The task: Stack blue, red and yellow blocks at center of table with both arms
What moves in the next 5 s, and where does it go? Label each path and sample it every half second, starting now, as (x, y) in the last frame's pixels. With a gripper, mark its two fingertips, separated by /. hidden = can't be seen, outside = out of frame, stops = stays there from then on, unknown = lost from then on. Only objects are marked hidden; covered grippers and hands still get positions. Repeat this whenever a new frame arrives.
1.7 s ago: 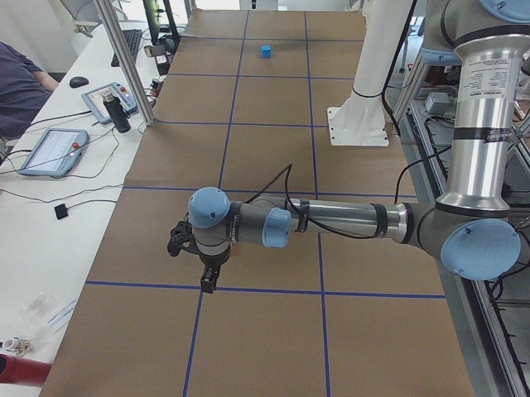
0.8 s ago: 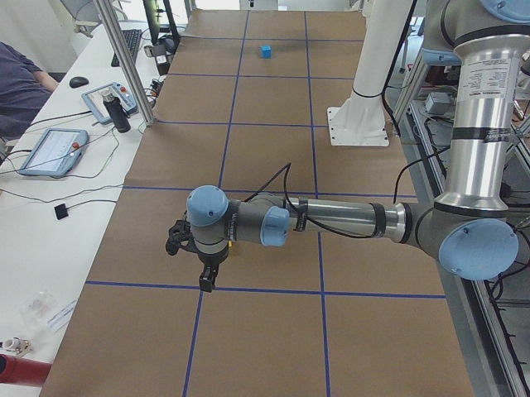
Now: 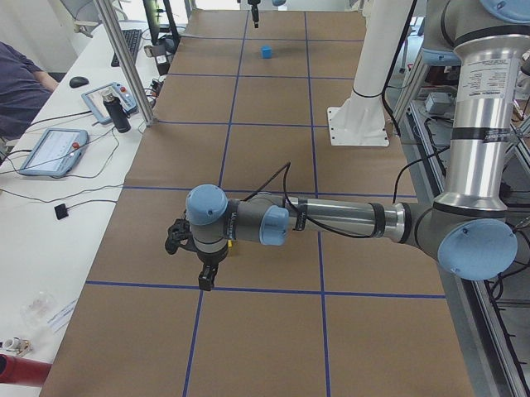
blue block: (266, 51) (266, 51) (266, 51) (266, 52) (266, 52) (255, 55) (243, 58) (233, 68) (229, 93) (231, 106) (237, 110)
robot's right gripper: (257, 32)/(255, 25) (262, 44)/(259, 38) (267, 52)/(264, 45) (268, 55)/(264, 48) (266, 55)/(263, 50) (261, 50)/(259, 46) (243, 48)/(241, 45) (229, 76)/(229, 70) (227, 99)/(226, 93) (230, 109)/(230, 103) (237, 115)/(238, 108)

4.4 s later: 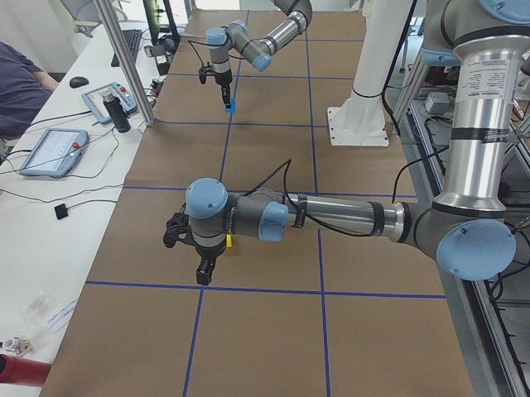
blue block: (230, 105) (236, 109) (242, 114) (245, 115) (247, 117) stops
robot's left gripper: (207, 280)/(217, 251) (207, 279)/(217, 251) (207, 279)/(217, 250) (207, 279)/(217, 250) (207, 279)/(217, 251) (207, 279)/(217, 250) (206, 262)/(215, 235) (231, 225)/(234, 202) (253, 212)/(261, 193) (267, 204)/(277, 186) (274, 212)/(284, 194)
robot's right gripper: (229, 108)/(229, 101) (236, 114)/(237, 108) (240, 116)/(241, 110) (244, 118)/(245, 112) (246, 119)/(246, 113) (245, 120)/(246, 110) (241, 103)/(243, 94) (232, 76)/(234, 67) (231, 68)/(232, 60) stops

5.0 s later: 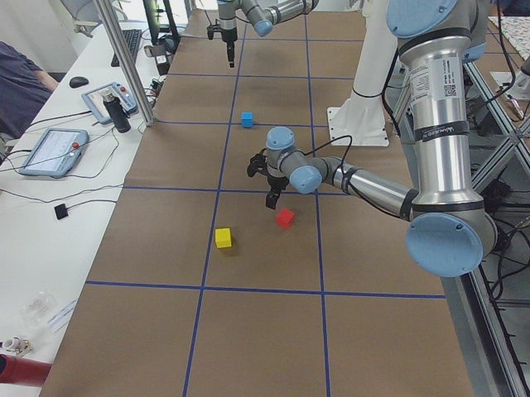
red block: (285, 218) (285, 218) (285, 218) (285, 218) (285, 218) (284, 214) (281, 203) (267, 171) (253, 139) (250, 124) (247, 108)
robot's left gripper: (274, 212)/(284, 194) (278, 216)/(288, 199) (280, 221)/(289, 204) (282, 222)/(292, 205) (280, 225)/(290, 208) (282, 223)/(288, 213) (280, 211)/(285, 201) (261, 173)/(264, 164) (249, 139)/(251, 132) (247, 121)/(247, 113) (246, 112)/(246, 105)

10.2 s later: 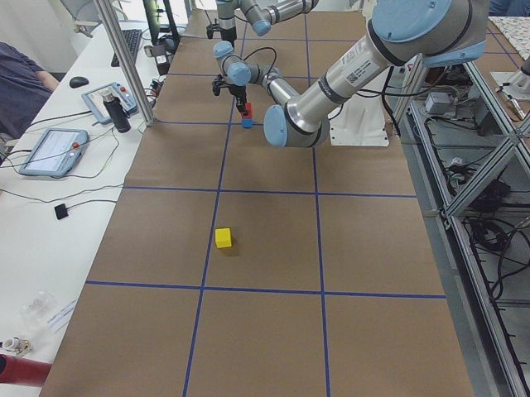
robot's left gripper: (246, 116)/(247, 108) (246, 116)/(246, 108) (246, 116)/(246, 108) (245, 116)/(246, 106) (244, 113)/(245, 100) (239, 101)/(240, 86) (227, 132)/(229, 115) (215, 185)/(218, 167) (207, 226)/(210, 206) (207, 242)/(210, 221) (211, 247)/(214, 227)

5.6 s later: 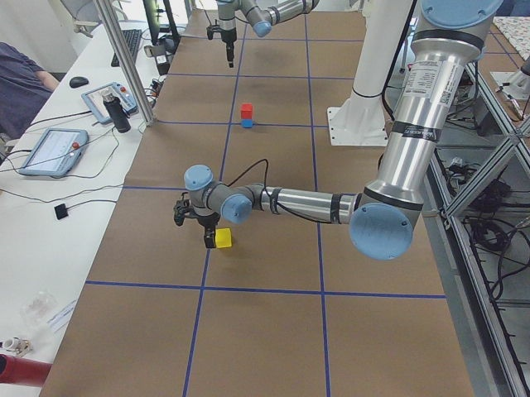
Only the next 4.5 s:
yellow block: (223, 237) (224, 235) (226, 233) (227, 229) (224, 191) (228, 155) (232, 119) (236, 94) (239, 98) (242, 101)
robot's left gripper: (215, 244)/(216, 224) (221, 247)/(222, 226) (222, 245)/(223, 227) (226, 235)/(227, 223) (223, 195)/(224, 185) (223, 149)/(225, 141) (231, 115)/(233, 107) (236, 95)/(237, 88) (241, 100)/(243, 93) (243, 102)/(244, 95)

